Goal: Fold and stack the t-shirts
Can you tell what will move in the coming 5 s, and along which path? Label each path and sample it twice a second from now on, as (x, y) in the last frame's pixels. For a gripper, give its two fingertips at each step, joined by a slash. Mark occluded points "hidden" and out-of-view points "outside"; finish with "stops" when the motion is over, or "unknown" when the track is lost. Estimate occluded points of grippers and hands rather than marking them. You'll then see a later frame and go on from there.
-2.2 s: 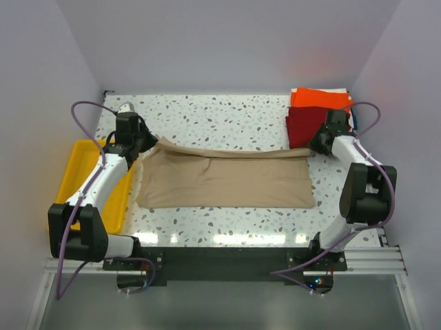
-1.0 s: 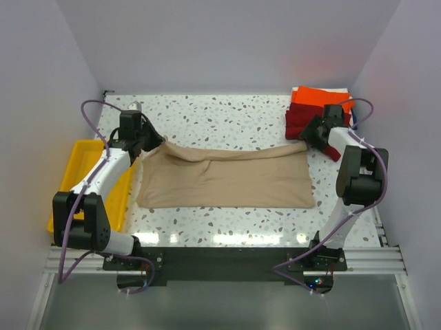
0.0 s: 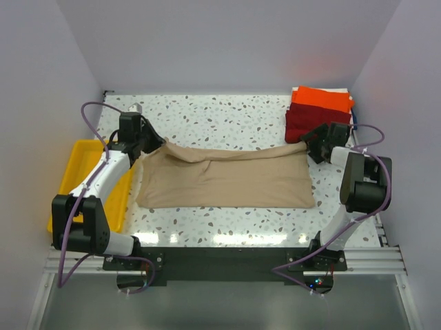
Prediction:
dark red t-shirt: (317, 126) (317, 127) (316, 128) (318, 120) (322, 100) (324, 77) (316, 99) stops
robot's right gripper: (301, 137)/(309, 152) (307, 131)/(311, 147) (306, 136)/(309, 152) (308, 141)/(308, 142) (325, 94)/(326, 96) (326, 67)/(327, 69) (307, 101)/(311, 113) (316, 96)/(323, 112) (307, 159)/(312, 166) (307, 166)/(311, 171) (306, 165)/(310, 169)

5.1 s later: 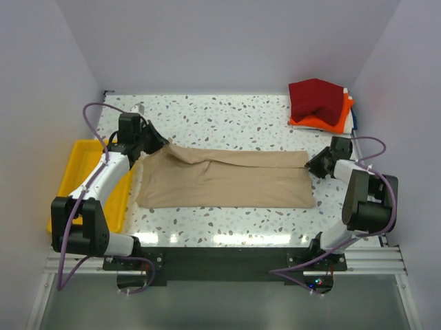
robot's left gripper: (168, 142)/(168, 142) (168, 141)/(168, 141) (168, 141)/(168, 141) (167, 141)/(167, 141) (163, 139)/(163, 139) (158, 138)/(158, 138) (157, 155)/(157, 155) (157, 167)/(157, 167) (157, 183)/(160, 181) (158, 171)/(164, 167) (173, 172)/(175, 170)
robot's right gripper: (306, 165)/(309, 169) (307, 166)/(307, 166) (308, 164)/(310, 165) (310, 161)/(310, 161) (310, 162)/(310, 162) (315, 161)/(315, 161) (312, 174)/(312, 174) (311, 173)/(311, 173) (311, 171)/(313, 173) (290, 147)/(299, 152) (273, 161)/(284, 163)

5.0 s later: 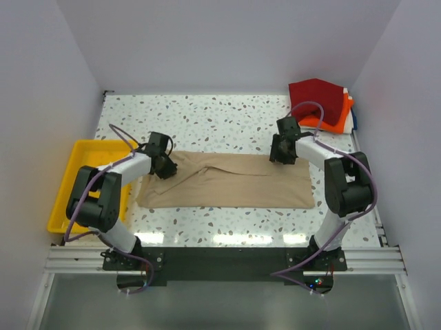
beige t-shirt: (225, 180) (229, 168) (203, 165) (201, 162) stops
robot's left gripper: (173, 173)/(175, 172) (183, 140)/(185, 139) (196, 113)/(202, 108) (196, 103)/(203, 96) (198, 114)/(204, 112) (205, 134)/(210, 134) (198, 139)/(201, 139) (197, 137)/(201, 137) (177, 168)/(184, 165) (171, 214)/(177, 212) (178, 223)/(183, 221)
robot's right gripper: (273, 161)/(283, 162) (270, 168)/(280, 172) (225, 203)/(234, 207) (227, 167)/(238, 170) (230, 169)/(240, 170) (233, 187)/(243, 188) (234, 189)/(244, 189) (236, 192)/(246, 193) (239, 214)/(249, 214) (236, 219)/(244, 220) (234, 219)/(240, 221)

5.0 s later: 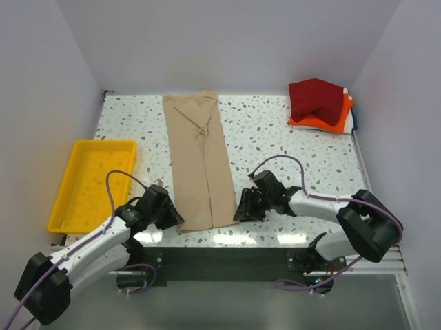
beige t-shirt: (201, 162) (201, 162) (201, 162) (199, 147) (197, 139) (196, 134) (196, 134) (196, 134) (204, 137) (216, 156) (216, 166)
robot's left gripper: (178, 222)/(182, 220) (179, 231)/(183, 228) (183, 226)/(183, 226) (183, 185)/(183, 185) (180, 153)/(180, 153) (175, 140)/(175, 140) (165, 137)/(172, 130) (191, 154)/(193, 152) (199, 167)/(201, 166) (209, 189)/(211, 188) (199, 203)/(205, 201)
robot's right gripper: (234, 219)/(240, 221) (235, 221)/(238, 221) (237, 220)/(237, 220) (215, 173)/(216, 173) (219, 147)/(219, 147) (217, 127)/(217, 127) (221, 121)/(231, 126) (218, 153)/(223, 155) (228, 167)/(232, 168) (243, 191)/(247, 192) (257, 205)/(263, 206)

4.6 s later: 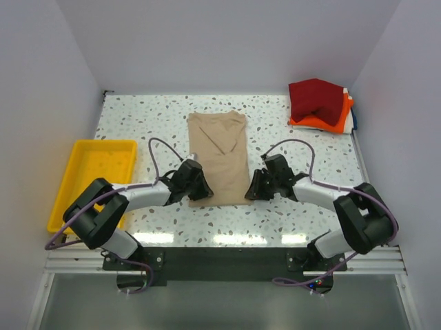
beige t-shirt: (218, 159) (216, 168) (215, 167) (215, 166) (215, 166) (215, 166) (215, 166) (215, 166) (215, 168) (219, 174) (220, 165)
robot's left gripper: (210, 194)/(212, 193) (198, 199)/(203, 197) (200, 170)/(202, 169) (196, 167)/(198, 165) (183, 164)/(191, 159) (174, 206)/(182, 201) (181, 209)/(188, 206) (183, 210)/(188, 208) (186, 214)/(186, 214) (188, 219)/(188, 219) (198, 182)/(198, 182)
robot's right gripper: (246, 196)/(250, 197) (256, 202)/(262, 203) (234, 175)/(235, 175) (238, 171)/(239, 172) (243, 168)/(248, 170) (246, 215)/(251, 217) (245, 212)/(251, 214) (241, 209)/(246, 211) (245, 213)/(245, 213) (253, 216)/(253, 216) (249, 185)/(249, 185)

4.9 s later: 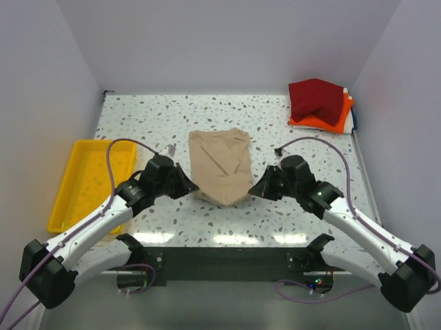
beige t-shirt: (220, 166) (220, 158) (220, 149) (218, 146) (218, 145) (217, 144) (216, 144) (217, 143) (248, 129) (275, 109) (295, 93)
robot's left gripper: (197, 188)/(197, 188) (194, 145)/(194, 145) (192, 126)/(194, 124) (184, 119)/(187, 116) (196, 131)/(198, 129) (191, 130)/(193, 129) (189, 130)/(190, 129) (179, 126)/(181, 124) (180, 151)/(183, 151) (175, 158)/(178, 158) (177, 164)/(180, 164)
robot's right gripper: (250, 191)/(250, 191) (247, 141)/(247, 141) (239, 115)/(244, 118) (247, 122)/(258, 127) (240, 137)/(252, 141) (236, 137)/(248, 140) (235, 140)/(235, 140) (237, 139)/(237, 139) (266, 116)/(267, 116) (291, 90)/(291, 90) (301, 73)/(301, 73)

